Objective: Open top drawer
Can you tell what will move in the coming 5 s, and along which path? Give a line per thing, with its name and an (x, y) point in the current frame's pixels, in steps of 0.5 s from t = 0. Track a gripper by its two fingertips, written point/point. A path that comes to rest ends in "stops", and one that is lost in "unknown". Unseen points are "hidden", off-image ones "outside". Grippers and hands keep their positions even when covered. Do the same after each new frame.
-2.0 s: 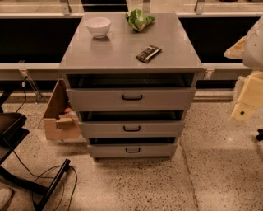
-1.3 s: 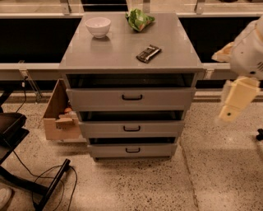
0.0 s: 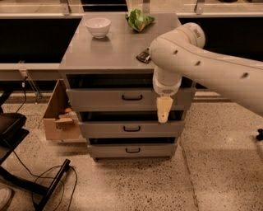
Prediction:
grey drawer with black handle: (131, 90) (131, 90) (131, 90) (131, 90) (131, 90) (131, 92) (131, 94) (131, 96) stops
robot gripper with yellow fingers: (163, 122)/(162, 113) (162, 123)/(160, 114) (160, 123)/(159, 114) (159, 117)/(158, 108) (159, 113)/(159, 103) (159, 109)/(159, 103) (159, 104)/(159, 102) (159, 106)/(159, 104) (159, 105)/(159, 103) (158, 109)/(158, 104) (157, 116)/(158, 107)

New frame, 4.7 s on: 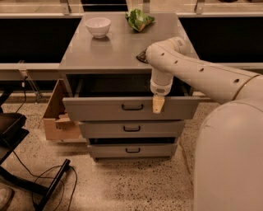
grey drawer with black handle: (131, 96) (131, 96) (131, 98) (131, 100) (131, 102) (131, 103) (132, 105) (132, 109) (132, 114) stops
robot gripper with yellow fingers: (157, 113)/(157, 105) (157, 118)/(158, 108) (158, 122)/(158, 113) (158, 126)/(159, 118) (158, 130)/(158, 119) (158, 135)/(159, 123) (160, 140)/(160, 130) (161, 143)/(162, 135) (162, 143)/(163, 138) (163, 143)/(163, 140) (162, 146)/(162, 141)

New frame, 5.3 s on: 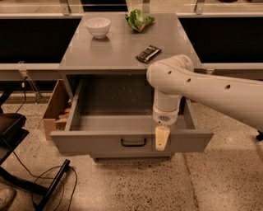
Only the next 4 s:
grey drawer with black handle: (132, 115) (132, 115) (132, 120) (132, 130) stops
robot gripper with yellow fingers: (160, 150)/(162, 141) (162, 161)/(163, 149) (165, 167)/(166, 157) (168, 174)/(169, 169) (168, 171)/(168, 169) (168, 173)/(169, 168) (166, 177)/(168, 168) (192, 157)/(191, 147) (218, 137)/(215, 125)

